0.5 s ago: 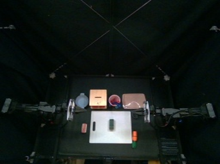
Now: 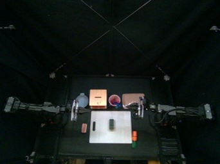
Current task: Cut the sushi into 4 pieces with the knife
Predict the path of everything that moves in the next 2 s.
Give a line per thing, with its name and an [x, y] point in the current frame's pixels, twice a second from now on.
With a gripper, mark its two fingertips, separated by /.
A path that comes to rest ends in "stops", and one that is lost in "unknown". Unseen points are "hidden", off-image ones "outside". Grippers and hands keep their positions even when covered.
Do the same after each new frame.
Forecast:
right gripper: [126, 107]/[126, 107] [115, 109]/[115, 108] [111, 106]/[112, 105] [112, 106]/[113, 101] [113, 106]/[114, 101]

